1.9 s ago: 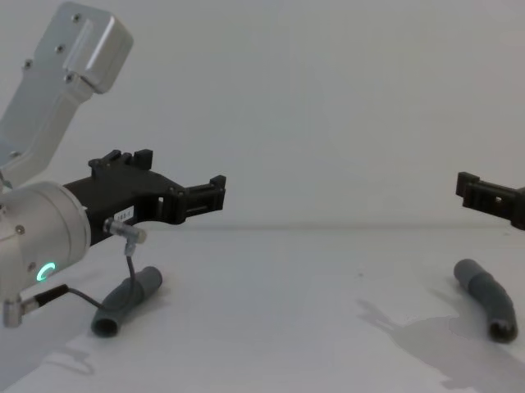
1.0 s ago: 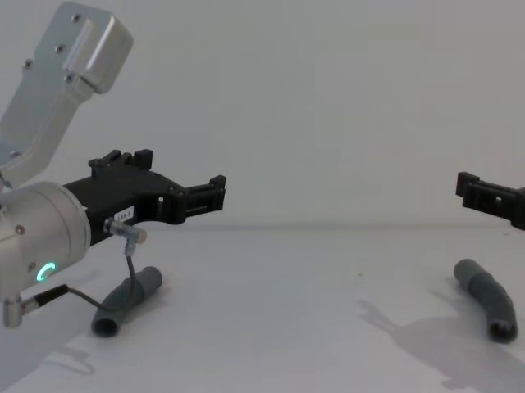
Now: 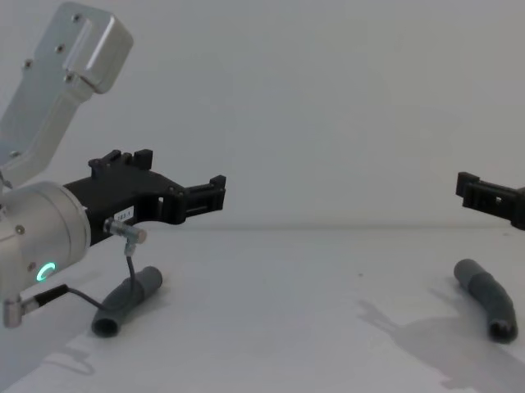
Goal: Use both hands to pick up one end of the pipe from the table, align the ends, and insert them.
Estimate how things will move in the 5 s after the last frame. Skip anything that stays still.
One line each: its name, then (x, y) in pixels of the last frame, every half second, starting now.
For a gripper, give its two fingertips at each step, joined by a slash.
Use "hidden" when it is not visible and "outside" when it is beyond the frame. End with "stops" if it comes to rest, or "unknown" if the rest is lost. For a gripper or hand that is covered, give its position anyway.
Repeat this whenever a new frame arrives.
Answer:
robot's left gripper: (155, 156)/(224, 184) (155, 156)/(224, 184) (156, 156)/(224, 184) (151, 157)/(219, 181) (137, 156)/(206, 178) (122, 170)/(192, 191) (111, 189)/(180, 211) (107, 201)/(175, 223) (92, 213)/(161, 231) (72, 236)/(141, 253) (86, 256)/(152, 273)

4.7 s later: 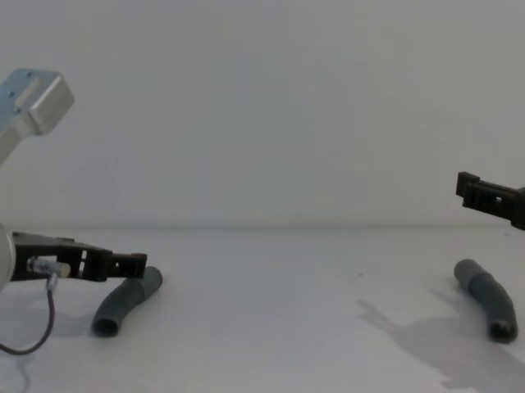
robot's left gripper: (75, 244)/(143, 261) (94, 264)/(159, 281) (104, 281)/(169, 297) (100, 285)/(166, 298) (100, 287)/(166, 298) (99, 288)/(166, 299) (111, 291)/(155, 298) (121, 292)/(143, 296) stops
robot's right gripper: (465, 181)/outside (465, 181)/outside (465, 181)/outside (465, 181)/outside (465, 181)/outside (465, 181)/outside (465, 181)/outside (466, 183)/outside (477, 193)/outside (477, 221)/outside (462, 257)/outside

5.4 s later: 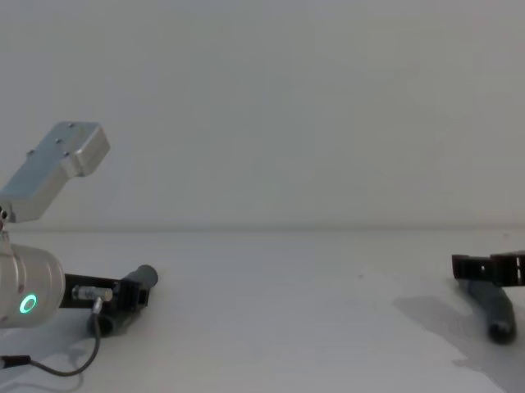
robot's right gripper: (460, 263)/outside (459, 281)/outside (460, 287)/outside (465, 288)/outside (459, 285)/outside (463, 284)/(510, 280) (478, 283)/(496, 282) (487, 281)/(489, 281) (487, 282)/(489, 282) (475, 286)/(497, 284) (457, 286)/(513, 282)

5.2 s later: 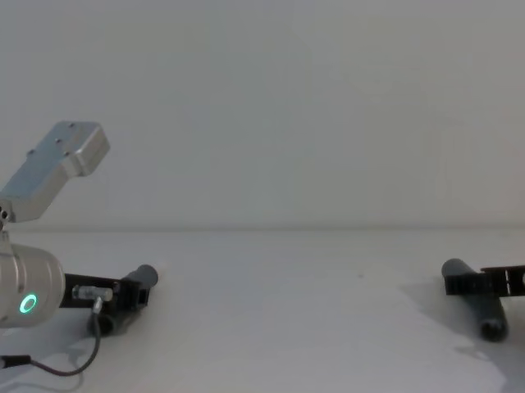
gray corrugated pipe with white connector: (125, 298) (125, 298) (125, 298) (125, 298) (125, 298) (125, 298) (125, 298) (126, 296) (129, 291) (132, 286) (164, 257)
gray corrugated pipe with open cuff: (479, 297) (479, 297) (479, 298) (473, 298) (464, 299) (464, 299) (464, 299) (464, 299) stops
robot's left gripper: (121, 292)/(143, 296) (121, 292)/(143, 296) (121, 292)/(143, 296) (121, 292)/(143, 296) (121, 292)/(143, 296) (121, 292)/(143, 296) (121, 292)/(143, 296) (121, 292)/(143, 296) (121, 292)/(143, 295) (129, 278)/(150, 281) (160, 249)/(181, 252)
robot's right gripper: (453, 286)/(518, 280) (447, 290)/(513, 282) (433, 302)/(497, 287) (439, 302)/(477, 291) (451, 300)/(466, 295) stops

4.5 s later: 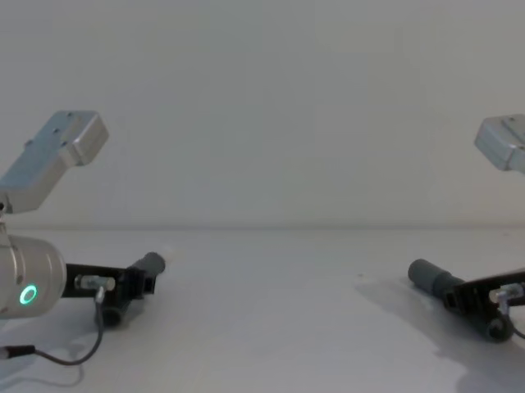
gray corrugated pipe with white connector: (132, 286) (164, 257) (198, 231) (223, 221) (232, 221) (240, 217) (247, 211) (256, 207) (272, 209) (270, 198) (269, 187)
gray corrugated pipe with open cuff: (463, 297) (461, 296) (454, 279) (446, 241) (460, 231) (476, 229) (484, 225) (481, 220) (488, 212) (505, 212) (522, 213)
robot's left gripper: (129, 278)/(150, 281) (160, 249)/(181, 252) (201, 226)/(220, 231) (232, 214)/(249, 223) (244, 215)/(258, 228) (250, 214)/(262, 230) (262, 200)/(273, 218) (268, 198)/(278, 217) (286, 199)/(293, 221) (289, 187)/(295, 212) (286, 172)/(292, 198)
robot's right gripper: (451, 300)/(465, 296) (451, 300)/(466, 296) (439, 283)/(453, 276) (426, 244)/(437, 233) (444, 237)/(451, 224) (472, 242)/(476, 228) (469, 235)/(473, 220) (461, 231)/(464, 216) (471, 222)/(473, 205) (509, 214)/(509, 197) outside

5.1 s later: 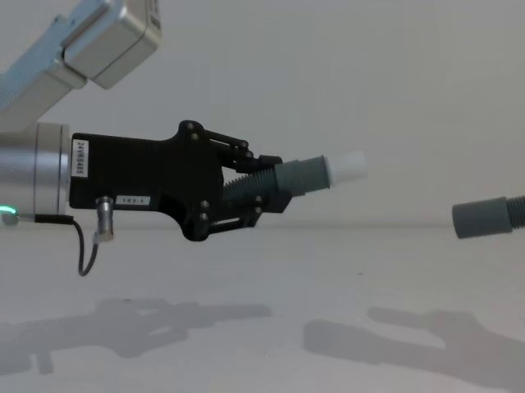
gray corrugated pipe with open cuff: (523, 213) (523, 197) (511, 178) (491, 165) (480, 149) (473, 138) (471, 138) (470, 138) (466, 136) (461, 133) (457, 136)
robot's right gripper: outside outside (493, 193)/(493, 174) (471, 181)/(470, 162) (455, 161)/(453, 142) (459, 156)/(456, 136) (459, 151)/(457, 131) (453, 155)/(450, 135) (447, 156)/(445, 136) (445, 149)/(442, 130) (438, 154)/(435, 134)

